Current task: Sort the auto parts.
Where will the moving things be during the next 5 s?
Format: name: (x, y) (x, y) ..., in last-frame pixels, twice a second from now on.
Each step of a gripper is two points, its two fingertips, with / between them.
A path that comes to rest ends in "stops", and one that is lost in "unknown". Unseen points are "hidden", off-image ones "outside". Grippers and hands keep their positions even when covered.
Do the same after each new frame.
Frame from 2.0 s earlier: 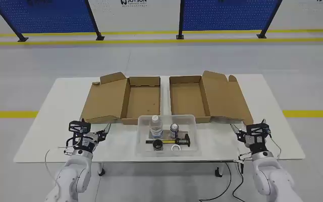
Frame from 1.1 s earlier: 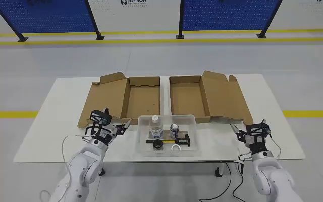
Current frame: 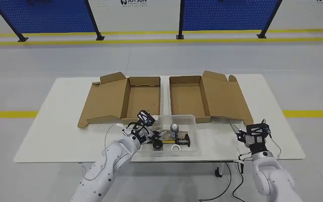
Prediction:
clear water bottle: (156, 127) (156, 127) (159, 126) (160, 125) (158, 126) (156, 129) (152, 115) (149, 99) (144, 93) (140, 92) (137, 93)
robot's left gripper: (147, 113)/(168, 132) (149, 116)/(168, 133) (154, 119)/(165, 129) (155, 119)/(166, 128) (153, 118)/(164, 129) (150, 123)/(161, 134) (146, 106)/(159, 116) (141, 93)/(155, 100) (136, 87)/(149, 93) (131, 90)/(144, 94) (131, 91)/(143, 95)

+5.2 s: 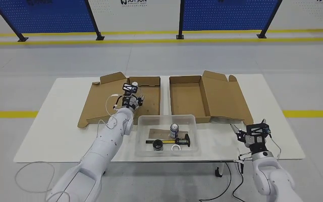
robot's left gripper: (126, 91)/(145, 96) (122, 87)/(145, 95) (114, 87)/(140, 95) (122, 102)/(148, 116) (146, 119)/(163, 144) (148, 120)/(163, 144) (154, 129)/(161, 140) (154, 131)/(160, 144) (153, 133)/(159, 144) (155, 136)/(159, 145) (157, 140)/(158, 141)

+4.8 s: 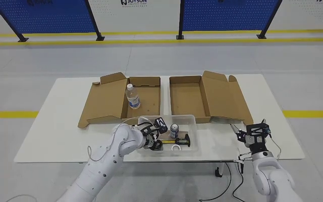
black cylindrical part: (158, 145) (161, 143) (164, 138) (166, 131) (162, 126) (158, 120) (146, 107) (139, 106) (131, 110) stops
robot's left gripper: (155, 138)/(158, 144) (159, 137)/(159, 139) (161, 133)/(162, 134) (161, 127)/(162, 128) (159, 134)/(160, 136) (155, 123)/(156, 124) (140, 103)/(142, 104) (133, 103)/(135, 103) (127, 106)/(128, 106) stops

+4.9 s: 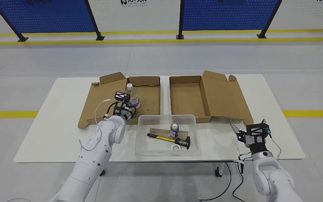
robot's left gripper: (128, 108)/(129, 108) (125, 106)/(132, 108) (118, 99)/(144, 107) (106, 100)/(136, 108) (91, 111)/(123, 118) (110, 115)/(139, 126) (154, 124)/(177, 145) (165, 123)/(188, 142) (166, 120)/(188, 137) (163, 120)/(185, 136) (167, 121)/(183, 132)

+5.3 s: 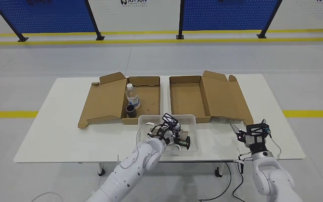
blue spray can: (176, 131) (178, 128) (172, 129) (164, 135) (163, 133) (166, 120) (164, 101) (159, 101) (154, 104) (153, 106) (152, 107)
robot's left gripper: (173, 124)/(181, 130) (177, 121)/(185, 127) (171, 121)/(180, 128) (162, 130)/(172, 137) (159, 132)/(170, 138) (164, 112)/(174, 119) (162, 95)/(172, 100) (154, 94)/(164, 97) (150, 96)/(159, 98) (149, 100)/(158, 101) (141, 100)/(164, 104)

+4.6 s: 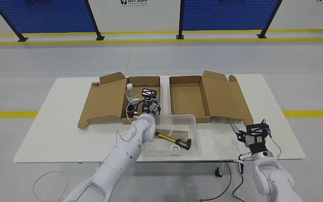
blue spray can: (152, 107) (152, 107) (149, 109) (144, 115) stops
robot's left gripper: (148, 100)/(158, 101) (141, 99)/(165, 103) (138, 93)/(165, 97) (114, 95)/(144, 94) (94, 107)/(125, 103) (97, 118)/(129, 119) (103, 120)/(134, 125) stops
robot's right gripper: (231, 124)/(264, 120) (231, 124)/(264, 120) (231, 124)/(264, 120) (231, 124)/(264, 120) (231, 124)/(264, 120) (231, 124)/(264, 120) (231, 124)/(264, 120) (210, 128)/(238, 112) (184, 139)/(202, 117) (175, 137)/(192, 116) (169, 139)/(185, 118)

